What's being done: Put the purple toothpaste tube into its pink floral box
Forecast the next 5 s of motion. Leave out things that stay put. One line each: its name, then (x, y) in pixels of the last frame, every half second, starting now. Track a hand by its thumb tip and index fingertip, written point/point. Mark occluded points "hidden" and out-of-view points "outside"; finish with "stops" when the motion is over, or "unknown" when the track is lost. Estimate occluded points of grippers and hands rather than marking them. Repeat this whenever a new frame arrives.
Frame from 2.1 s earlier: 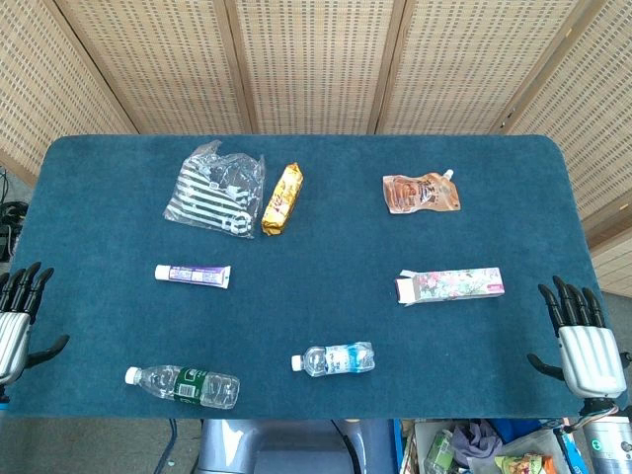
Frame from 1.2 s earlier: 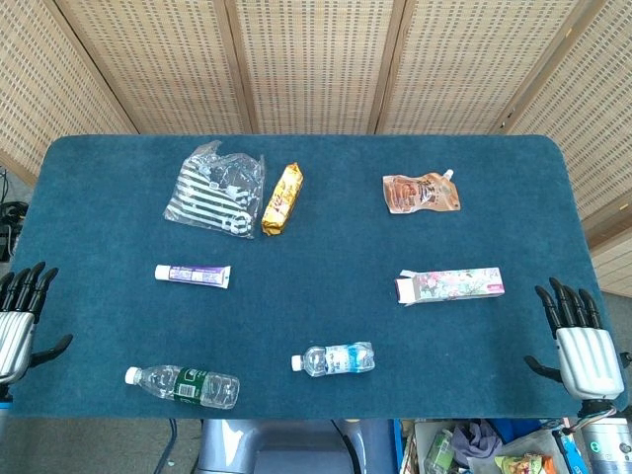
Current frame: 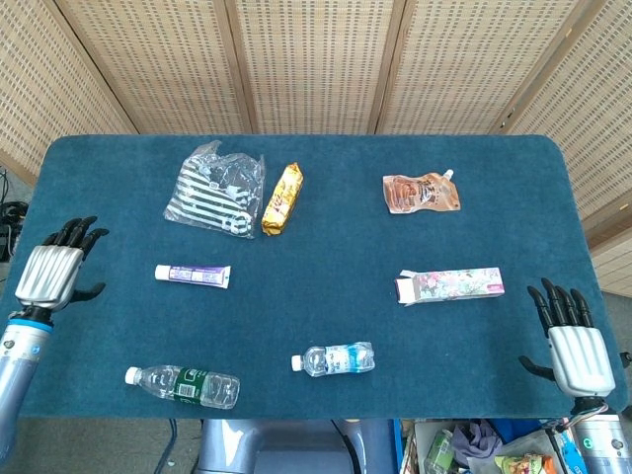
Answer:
purple toothpaste tube: (193, 276) (193, 276) (193, 276) (193, 276) (193, 278) (195, 267) (188, 258) (181, 255) (180, 256) (183, 259) (184, 260)
left robot hand: (105, 284)/(109, 231) (129, 281)/(135, 243) (152, 283)/(160, 248) (173, 285)/(183, 251) (179, 290)/(187, 263) (184, 279)/(190, 253) (178, 270)/(181, 245) (170, 266)/(171, 243) (169, 267)/(170, 245) (172, 270)/(173, 248) (173, 271)/(174, 249)
right robot hand: (519, 357)/(528, 286) (521, 356)/(531, 286) (522, 355)/(532, 286) (522, 355)/(534, 284) (522, 353)/(536, 284) (522, 352)/(537, 283) (501, 341)/(507, 271) (464, 318)/(457, 250) (445, 306)/(435, 247) (451, 303)/(445, 257) (450, 302)/(450, 267)

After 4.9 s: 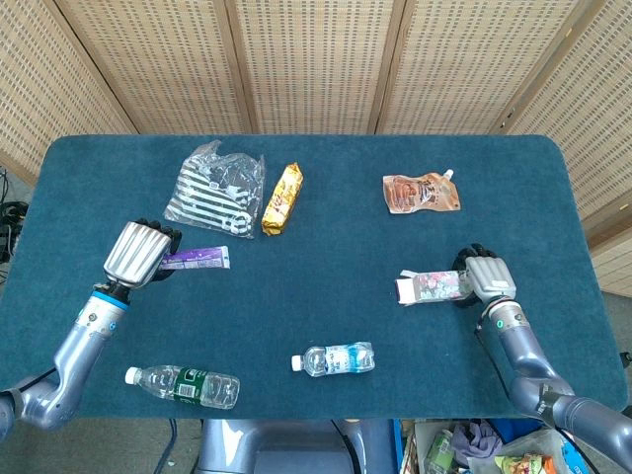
purple toothpaste tube: (184, 260) (186, 262) (203, 274) (222, 292) (233, 300) (245, 305) (261, 310) (273, 309) (279, 311) (273, 317) (269, 319)
pink floral box: (451, 285) (430, 280) (400, 290) (384, 296) (375, 301) (368, 308) (363, 311) (357, 314) stops
left robot hand: (173, 271)/(174, 249) (176, 273)/(177, 251) (193, 286)/(195, 263) (210, 303)/(214, 279) (218, 311)/(226, 287) (231, 316)/(239, 292) (247, 321)/(256, 297) (262, 320)/(269, 297) (269, 323)/(276, 299) (261, 328)/(269, 304) (257, 331)/(265, 306)
right robot hand: (454, 303)/(453, 268) (433, 298)/(436, 264) (404, 308)/(407, 272) (390, 315)/(391, 277) (381, 319)/(381, 282) (374, 325)/(374, 287) (369, 328)/(368, 291) (363, 332)/(361, 294) stops

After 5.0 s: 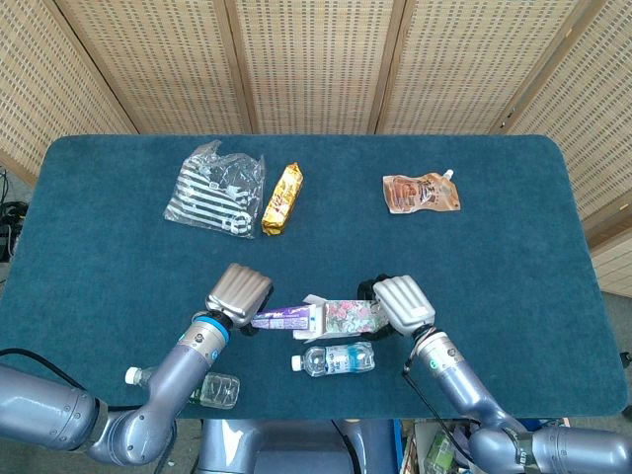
purple toothpaste tube: (269, 319) (280, 326) (286, 324) (291, 316) (299, 307) hidden hidden (341, 253) (380, 238) (426, 227) hidden
pink floral box: (357, 316) (350, 323) (346, 327) (341, 323) (335, 308) (336, 294) (344, 278) (364, 264) (396, 256) (428, 246) (450, 240)
left robot hand: (257, 331)/(265, 306) (268, 338)/(275, 313) (269, 334)/(277, 310) (269, 324)/(279, 298) (277, 312)/(297, 275) (284, 301)/(315, 239) (283, 287)/(320, 211) (269, 279)/(310, 213) (249, 282)/(284, 218) (240, 282)/(272, 220) (239, 283)/(271, 222)
right robot hand: (360, 335)/(358, 297) (354, 341)/(351, 302) (352, 346)/(348, 307) (347, 343)/(345, 304) (339, 329)/(340, 289) (336, 316)/(343, 275) (344, 301)/(356, 260) (363, 288)/(381, 248) (394, 278)/(416, 240) (424, 270)/(448, 232) (441, 267)/(468, 230)

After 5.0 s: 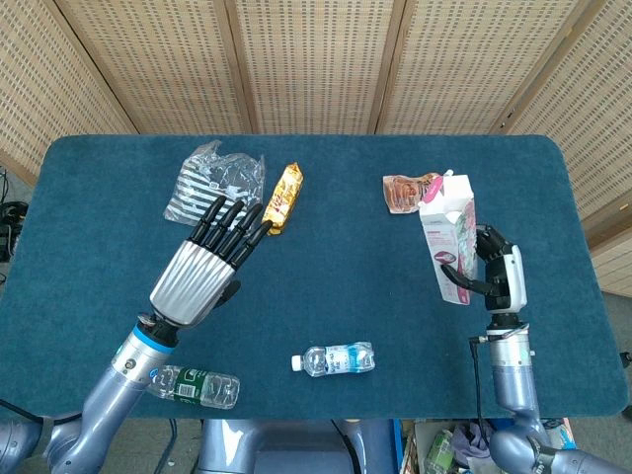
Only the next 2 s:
pink floral box: (450, 240) (447, 274) (470, 296) (478, 316) (479, 323)
left robot hand: (239, 283)/(271, 222) (220, 287)/(249, 226) (200, 300)/(223, 238) (184, 311)/(201, 249) (173, 316)/(185, 253)
right robot hand: (441, 267)/(468, 230) (444, 295)/(463, 260) (470, 313)/(487, 282) (478, 333)/(494, 302) (478, 339)/(498, 292)

